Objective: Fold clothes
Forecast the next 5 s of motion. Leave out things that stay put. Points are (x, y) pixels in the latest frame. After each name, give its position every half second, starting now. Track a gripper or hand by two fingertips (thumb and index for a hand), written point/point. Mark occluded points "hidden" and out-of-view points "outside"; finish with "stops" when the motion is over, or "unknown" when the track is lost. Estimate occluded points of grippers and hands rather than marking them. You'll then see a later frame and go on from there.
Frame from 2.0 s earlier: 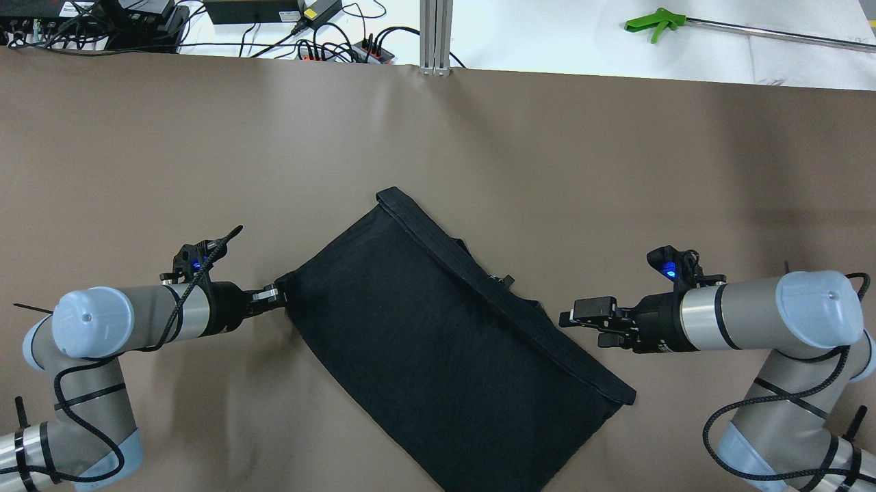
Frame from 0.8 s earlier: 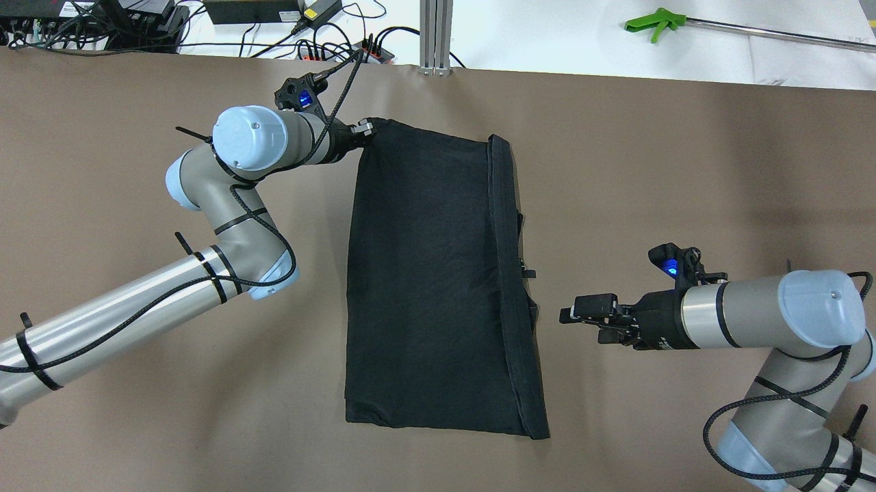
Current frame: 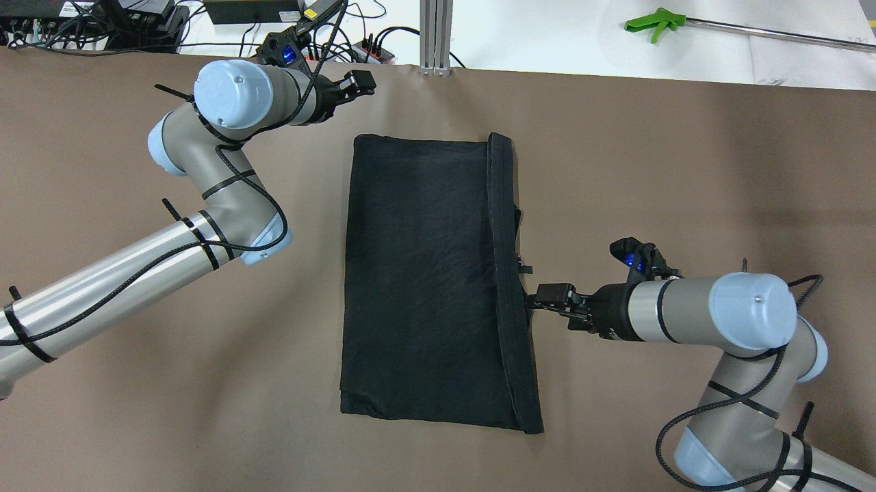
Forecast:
robot's left gripper: (334, 111)/(371, 90) (328, 115)/(365, 94) (320, 115)/(357, 95) (314, 113)/(351, 92) (312, 113)/(349, 92) (306, 129)/(343, 106) (307, 223)/(344, 200) (317, 341)/(355, 324) (329, 409)/(368, 396) (333, 416)/(370, 404) (341, 413)/(376, 402)
robot's right gripper: (530, 304)/(568, 325) (502, 332)/(543, 350) (494, 357)/(536, 373) (486, 356)/(526, 372) (484, 365)/(502, 372) (485, 366)/(487, 367) (485, 361)/(488, 362) (489, 350)/(492, 351) stops

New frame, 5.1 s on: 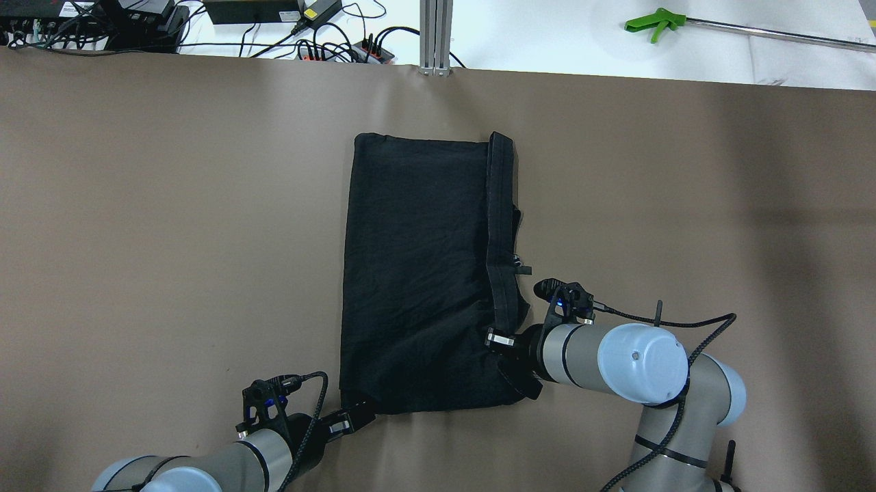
black garment: (434, 275) (434, 275) (434, 275) (442, 282) (454, 295) (464, 303) (464, 284) (464, 248) (465, 232) stops
robot's left gripper: (340, 410)/(375, 398) (345, 395)/(366, 388) (356, 392)/(363, 390) (366, 384)/(367, 383) (381, 387)/(382, 386) (398, 340)/(398, 340) (420, 234)/(421, 234) (408, 177)/(409, 176) (408, 175)/(409, 175) (410, 176)/(411, 175) (394, 169)/(414, 154)
robot's right gripper: (492, 347)/(494, 348) (491, 348)/(493, 349) (491, 348)/(494, 349) (501, 359)/(504, 360) (520, 398)/(522, 399) (514, 369)/(517, 371) (526, 317)/(528, 319) (529, 268)/(532, 269) (526, 227)/(528, 228) (518, 217)/(521, 218) (505, 189)/(537, 202)

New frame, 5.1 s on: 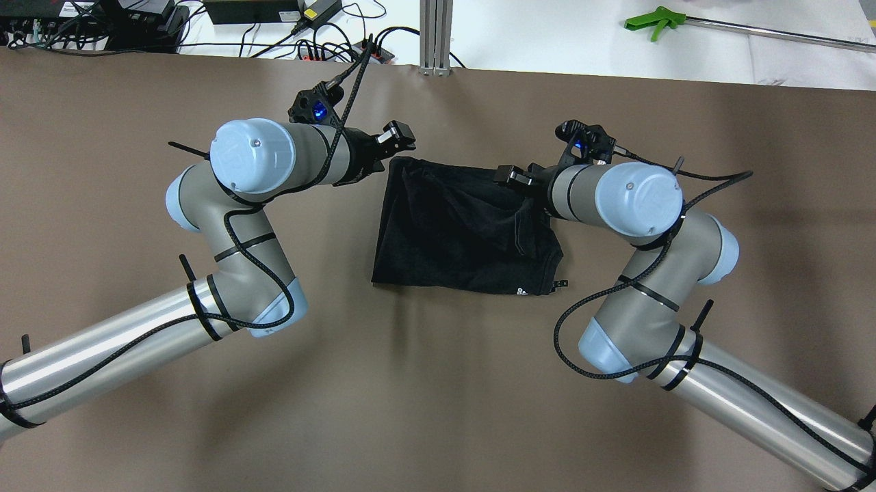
robot's left gripper: (385, 162)/(410, 144) (338, 141)/(375, 114) (287, 129)/(324, 103) (280, 131)/(317, 106) (276, 134)/(314, 111) (279, 133)/(316, 109) (280, 128)/(318, 104) stops
robot's right gripper: (503, 179)/(541, 196) (491, 215)/(537, 234) (475, 288)/(524, 299) (472, 258)/(518, 265) (481, 209)/(526, 212) (499, 158)/(543, 158) (526, 127)/(571, 128) (546, 145)/(589, 146) (531, 154)/(574, 156) (519, 164)/(560, 165) (521, 164)/(553, 164)

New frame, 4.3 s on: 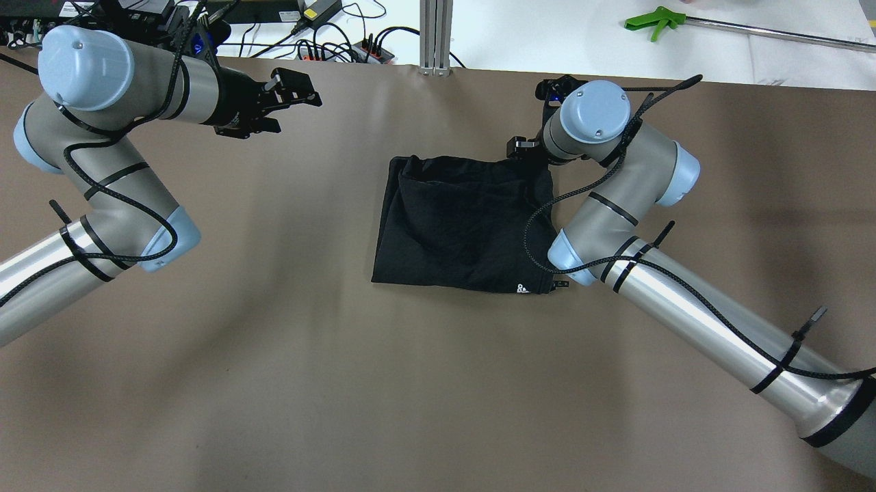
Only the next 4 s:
green-handled metal grabber tool: (750, 30) (750, 30) (750, 30) (752, 24) (766, 15) (775, 14) stops
hand on the right: outside outside (702, 18)/(705, 29) (705, 13)/(710, 23) (711, 2)/(720, 9) (714, 1)/(723, 7) (720, 1)/(728, 5) (724, 0)/(731, 4) outside
robot's left gripper: (281, 126)/(319, 101) (281, 126)/(318, 102) (283, 125)/(321, 101) (283, 125)/(321, 100) (283, 123)/(320, 99) (284, 123)/(322, 98) (294, 117)/(333, 92) (293, 104)/(332, 79) (209, 81)/(251, 64)
robot's right gripper: (519, 160)/(562, 161) (519, 164)/(558, 165) (530, 164)/(541, 164) (535, 163)/(537, 163) (536, 148)/(564, 149) (535, 157)/(577, 159) (567, 167)/(609, 167) (637, 133)/(680, 138) (797, 130)/(847, 125)

